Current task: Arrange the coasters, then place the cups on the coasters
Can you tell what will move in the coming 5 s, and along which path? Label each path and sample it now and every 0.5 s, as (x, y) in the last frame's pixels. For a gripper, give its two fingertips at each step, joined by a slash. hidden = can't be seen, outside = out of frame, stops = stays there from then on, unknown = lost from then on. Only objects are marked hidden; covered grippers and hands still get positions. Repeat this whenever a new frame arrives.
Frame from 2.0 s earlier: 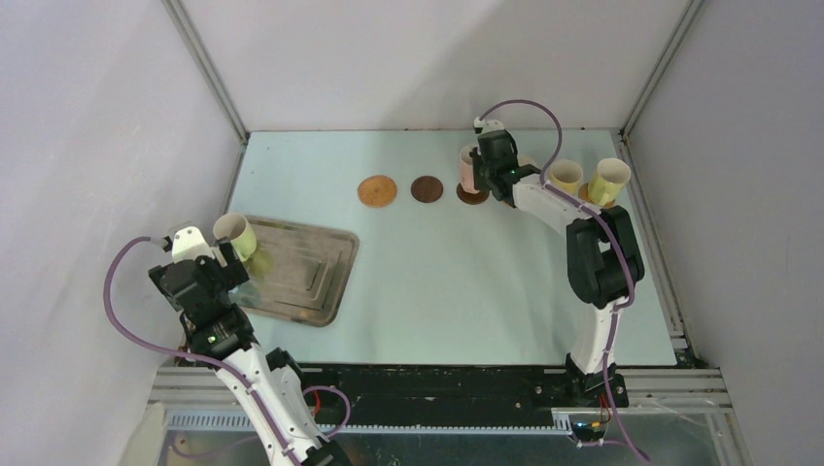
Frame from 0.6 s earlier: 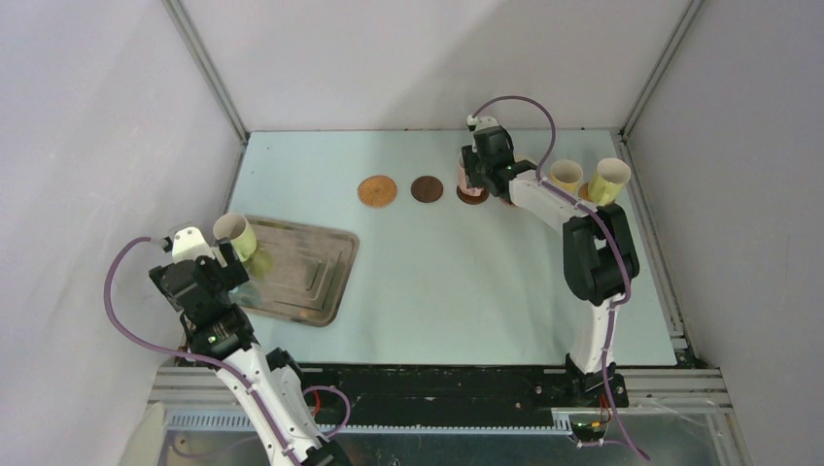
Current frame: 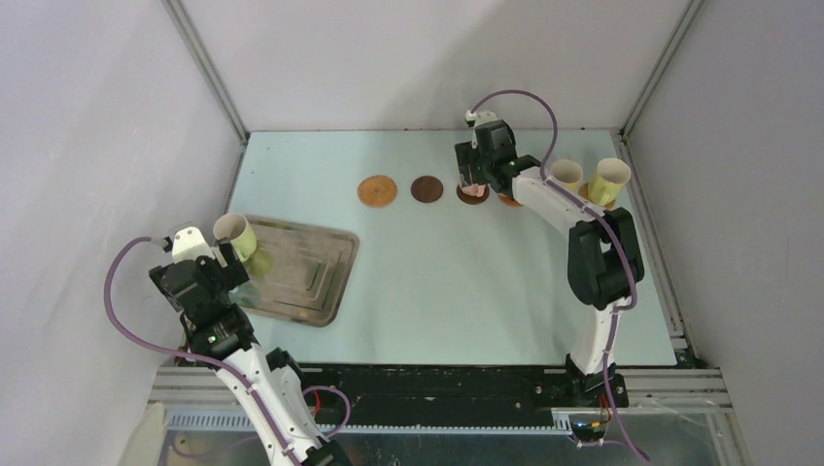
left gripper: (154, 272)/(227, 245) (168, 266)/(233, 247) (191, 260)/(242, 251) (202, 267)/(242, 254) (216, 269)/(231, 263) (228, 253)/(242, 249) (288, 202)/(302, 205) (375, 171)/(385, 175) (416, 166)/(423, 170) stops
right gripper: (460, 147)/(496, 145) (463, 155)/(495, 162) (455, 199)/(468, 219) (452, 209)/(466, 228) (450, 210)/(465, 230) (454, 207)/(469, 226) (476, 194)/(488, 212) (491, 185)/(501, 204) (502, 179)/(512, 199) (513, 174)/(525, 193) (513, 174)/(524, 194)

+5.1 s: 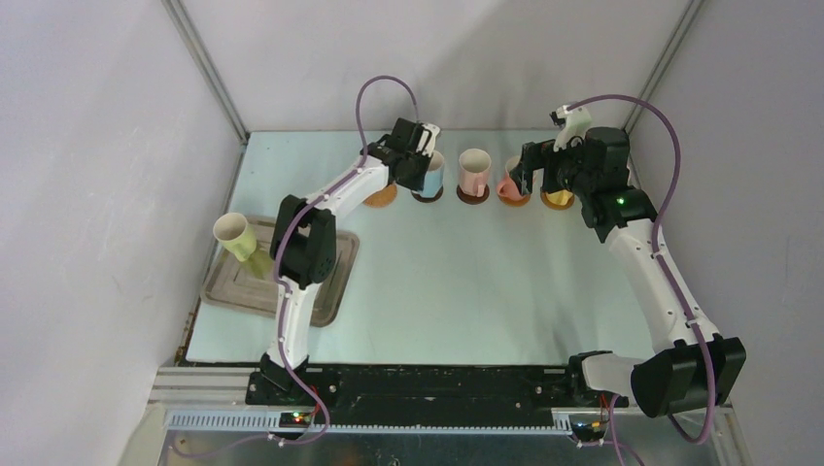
left gripper: (417, 173)/(425, 175) (417, 174)/(427, 176) (416, 170)/(432, 172) (414, 164)/(437, 167) (406, 151)/(442, 158) (371, 146)/(418, 159) (296, 162)/(346, 166) (260, 191)/(306, 190) (223, 219)/(265, 215) (220, 229)/(250, 223) (229, 230)/(244, 225)

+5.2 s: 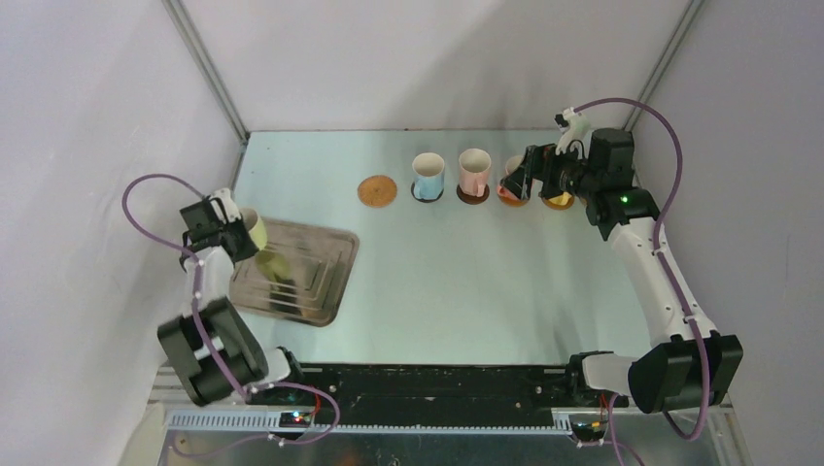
light green mug: (249, 232) (322, 148) (382, 161) (382, 165) (380, 173) stops
left gripper: (232, 230)/(242, 227) (300, 153)/(312, 154) (369, 157)/(378, 159) (372, 161)/(381, 164) (373, 168)/(382, 171) (371, 167)/(388, 169) (367, 161)/(395, 163) (347, 153)/(387, 159) (276, 138)/(333, 138) (235, 192)/(298, 193) (187, 224)/(265, 219)
right gripper: (502, 182)/(523, 200) (510, 180)/(532, 198) (512, 179)/(533, 197) (501, 184)/(521, 200) (498, 185)/(518, 201) (498, 185)/(518, 201) (499, 185)/(519, 201) (507, 182)/(528, 199) (524, 176)/(546, 197) (532, 174)/(553, 197) (574, 203)/(628, 184)

